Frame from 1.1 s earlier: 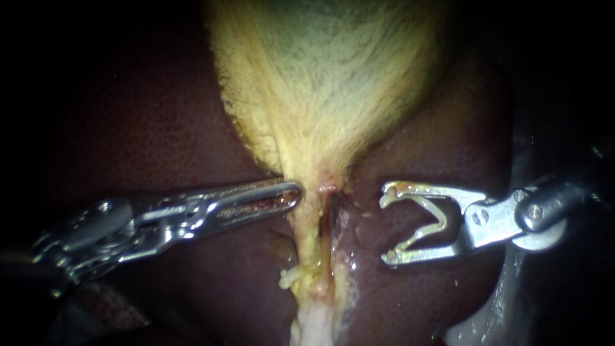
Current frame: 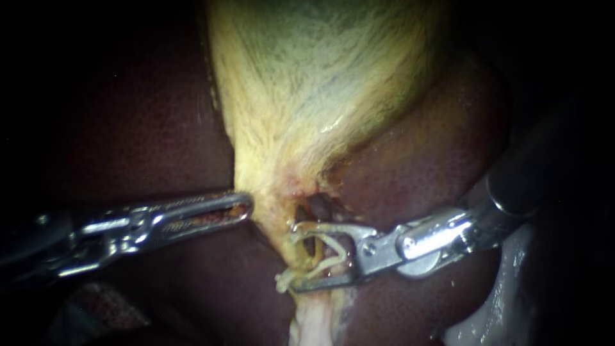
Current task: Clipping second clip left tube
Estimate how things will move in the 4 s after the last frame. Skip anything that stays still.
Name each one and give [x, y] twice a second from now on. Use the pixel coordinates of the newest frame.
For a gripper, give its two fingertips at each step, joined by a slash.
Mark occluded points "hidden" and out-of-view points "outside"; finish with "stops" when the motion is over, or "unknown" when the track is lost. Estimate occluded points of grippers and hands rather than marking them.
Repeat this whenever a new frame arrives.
white surgical clip: [322, 257] [314, 260] [331, 255] [356, 252] [338, 261] [324, 261] [310, 261] [294, 271] [296, 275]
left gripper: [252, 201]/[251, 210] [254, 199]/[253, 208] [256, 197]/[255, 207] [256, 195]/[255, 205] [257, 195]/[256, 204] [258, 196]/[257, 205] [259, 197]/[258, 207] stops
right gripper: [293, 229]/[292, 288] [295, 230]/[289, 290] [315, 225]/[306, 284] [332, 223]/[327, 283] [314, 232]/[309, 293] [304, 234]/[296, 292] [293, 236]/[283, 291] [272, 247]/[269, 303] [271, 267]/[271, 282]

